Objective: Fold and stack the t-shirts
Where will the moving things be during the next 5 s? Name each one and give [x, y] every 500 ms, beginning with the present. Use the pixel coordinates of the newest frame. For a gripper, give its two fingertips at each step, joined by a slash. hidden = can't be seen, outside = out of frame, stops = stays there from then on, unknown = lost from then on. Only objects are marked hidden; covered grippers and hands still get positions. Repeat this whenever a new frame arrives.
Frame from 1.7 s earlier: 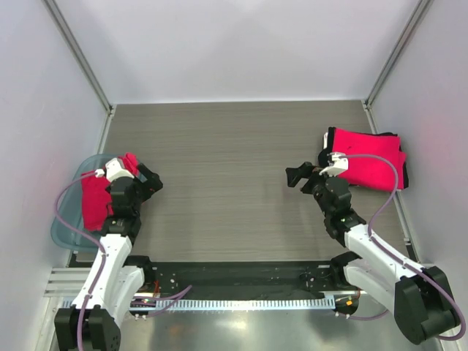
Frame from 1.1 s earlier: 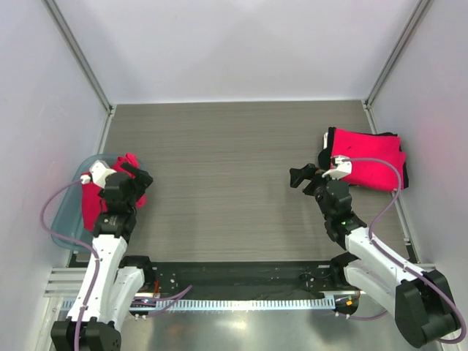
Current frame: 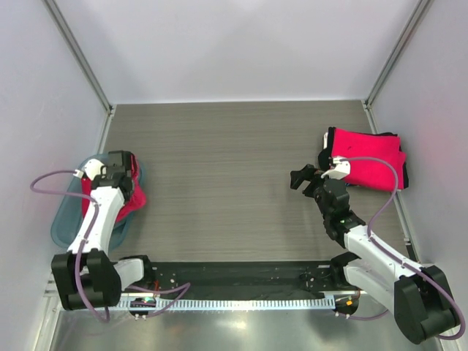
red t-shirt: [109, 195] [145, 164] [180, 133] [226, 160] [248, 198] [252, 207] [252, 207] [249, 201] [241, 187] [230, 174] [199, 163]
robot's left gripper: [122, 198]/[122, 198] [83, 165]/[83, 165] [167, 109]/[167, 109] [202, 139]/[219, 121] [196, 172]/[217, 165] [213, 181]/[232, 179] [211, 196]/[226, 194] [221, 201]/[226, 200] [210, 186]/[210, 186] [170, 166]/[170, 166] [153, 140]/[153, 140]
robot's right gripper: [293, 172]/[314, 177] [292, 172]/[313, 177] [292, 173]/[313, 178] [292, 171]/[314, 176] [283, 171]/[298, 174] [275, 175]/[291, 178] [270, 182]/[284, 185] [270, 181]/[280, 184] [283, 177]/[283, 177] [305, 171]/[305, 171] [298, 160]/[311, 165]

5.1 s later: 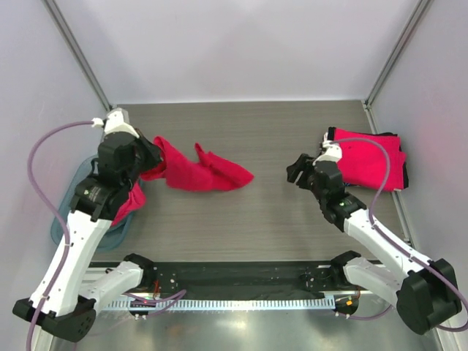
red t-shirt: [196, 170] [194, 178] [191, 183] [190, 185] [190, 186] [209, 166] [220, 158] [224, 162] [214, 176] [233, 179] [252, 180]
robot's left gripper: [160, 147]/[160, 147] [173, 151]/[173, 151] [170, 167]/[170, 167] [162, 172]/[162, 172] [160, 173]/[160, 173] [161, 171]/[161, 171] [112, 130]/[112, 130] [136, 145]/[136, 145] [111, 146]/[111, 146] [163, 144]/[163, 144] [149, 155]/[171, 139]
robot's right gripper: [288, 168]/[304, 171] [244, 189]/[259, 184] [211, 209]/[219, 202] [206, 208]/[214, 200] [210, 200]/[210, 200] [263, 134]/[263, 134] [332, 124]/[333, 124] [339, 154]/[339, 154] [347, 153]/[347, 153] [334, 143]/[338, 146] [337, 143]/[357, 159]

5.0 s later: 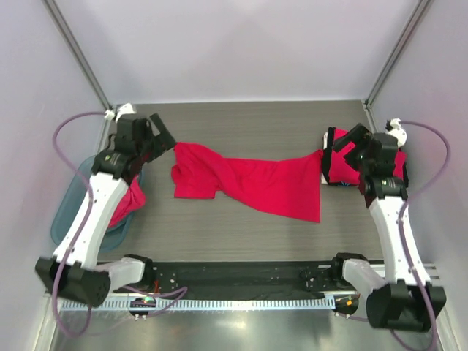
red t-shirt: [252, 180] [252, 180] [252, 180] [252, 180] [252, 180] [252, 180] [252, 180] [251, 179] [242, 174] [220, 170] [216, 166]
robot's left gripper: [150, 153]/[172, 138] [159, 188]/[178, 170] [163, 198]/[181, 181] [165, 198]/[181, 183] [170, 198]/[181, 187] [171, 202]/[182, 193] [174, 199]/[182, 193] [178, 193]/[178, 193] [171, 173]/[171, 173] [128, 124]/[128, 124] [109, 106]/[109, 106]
robot's right gripper: [336, 141]/[356, 157] [325, 186]/[342, 201] [315, 214]/[326, 223] [315, 217]/[321, 223] [319, 215]/[319, 215] [319, 213]/[319, 213] [318, 211]/[318, 211] [318, 211]/[318, 211] [318, 177]/[318, 177] [336, 131]/[336, 131] [359, 127]/[359, 127]

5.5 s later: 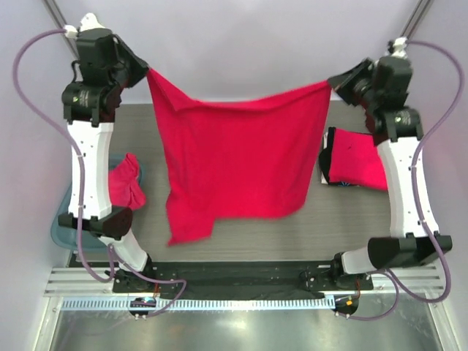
red t-shirt: [235, 156] [221, 103] [227, 137] [228, 156] [230, 156] [228, 150] [227, 147] stops
robot's left gripper: [144, 62]/[144, 62] [142, 51]/[142, 51] [171, 159]/[171, 159] [165, 193]/[165, 193] [164, 176]/[164, 176] [164, 149]/[164, 149] [166, 136]/[166, 136] [166, 127]/[166, 127] [165, 129]/[178, 119] [177, 160]/[194, 148] [178, 182]/[194, 171]
robot's right gripper: [331, 80]/[331, 80] [325, 81]/[325, 81] [308, 164]/[308, 164] [318, 193]/[318, 193] [321, 187]/[321, 187] [318, 169]/[318, 169] [316, 162]/[316, 162] [312, 153]/[312, 154] [307, 154]/[317, 162] [305, 178]/[314, 187] [310, 176]/[311, 178]

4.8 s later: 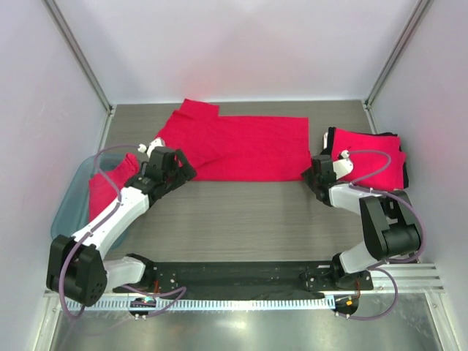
red t-shirt: [227, 146] [232, 148] [240, 152] [241, 152] [241, 152] [238, 153] stops
robot's left gripper: [178, 182]/[195, 171] [177, 184]/[193, 173] [173, 189]/[183, 180] [161, 179]/[168, 172] [163, 179]/[165, 177] [155, 177]/[155, 177] [150, 180]/[156, 175] [164, 186]/[169, 180] [172, 195]/[175, 189] [171, 189]/[174, 184] [172, 181]/[174, 177]
robot's right gripper: [306, 173]/[313, 182] [316, 179]/[316, 179] [323, 191]/[323, 191] stops

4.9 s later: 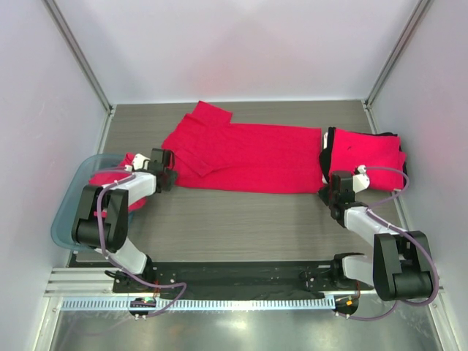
red t-shirt: [237, 154] [237, 154] [233, 157] [230, 162] [233, 180] [235, 183] [233, 185] stops
robot's left gripper: [172, 182]/[174, 178] [170, 182]/[170, 182] [154, 162]/[154, 162] [155, 185]/[155, 185] [158, 213]/[158, 213] [162, 216]/[163, 215] [149, 207]/[166, 188] [164, 157]/[184, 143] [173, 122]/[193, 110] [177, 126]/[198, 119] [178, 120]/[198, 114]
robot's right gripper: [322, 190]/[322, 190] [322, 189]/[322, 189] [325, 168]/[325, 168] [326, 182]/[326, 182] [324, 211]/[324, 211] [327, 213]/[331, 218] [321, 186]/[333, 198] [305, 149]/[318, 155] [305, 143]/[316, 147] [306, 147]/[316, 151] [310, 150]/[312, 151]

